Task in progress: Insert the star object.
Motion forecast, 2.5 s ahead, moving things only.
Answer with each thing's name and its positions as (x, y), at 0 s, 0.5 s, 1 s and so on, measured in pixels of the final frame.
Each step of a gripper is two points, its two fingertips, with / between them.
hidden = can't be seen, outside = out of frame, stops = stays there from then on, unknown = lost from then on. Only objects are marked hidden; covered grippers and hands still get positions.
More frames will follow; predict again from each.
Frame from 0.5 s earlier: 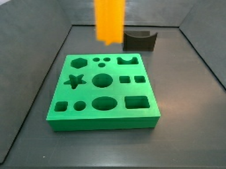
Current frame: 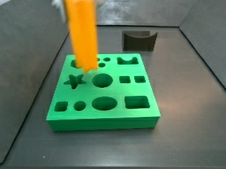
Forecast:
orange star peg: (83, 32) (74, 50) (69, 50) (67, 56) (70, 65) (72, 66)
gripper: (90, 20)/(71, 21) (81, 37)/(62, 37) (74, 38)/(55, 40) (73, 45)/(54, 49) (77, 59)/(60, 62) (79, 59)/(62, 62)

